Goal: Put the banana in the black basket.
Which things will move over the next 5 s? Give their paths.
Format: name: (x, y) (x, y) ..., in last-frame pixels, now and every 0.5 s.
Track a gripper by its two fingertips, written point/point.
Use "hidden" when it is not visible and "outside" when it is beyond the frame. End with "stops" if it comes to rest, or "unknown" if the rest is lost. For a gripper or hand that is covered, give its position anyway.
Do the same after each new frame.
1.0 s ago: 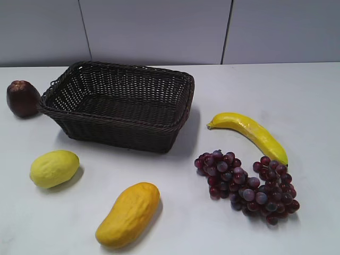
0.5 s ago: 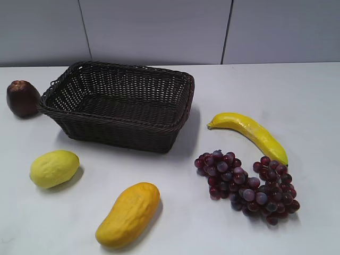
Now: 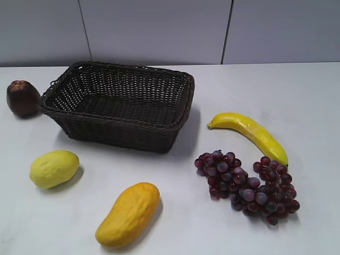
yellow banana: (252, 131) (252, 131) (252, 131) (252, 131) (252, 131) (252, 131) (249, 123) (206, 87) (164, 51) (132, 58) (121, 105)
robot's right gripper: outside outside (327, 97)/outside (261, 112)/(287, 103) (248, 132)/(271, 122) (245, 137)/(264, 128) (247, 132)/(259, 127) (240, 57)/(254, 52) (171, 38)/(185, 31) (132, 67)/(149, 56) (131, 74)/(154, 59)

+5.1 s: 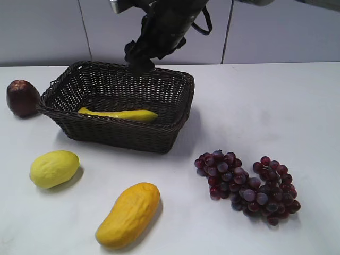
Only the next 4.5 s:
robot's right gripper: (134, 73)/(157, 57) (159, 46)/(184, 27) (194, 28)/(225, 12) (253, 111)/(285, 92) (313, 192)/outside outside/(213, 35) outside stops

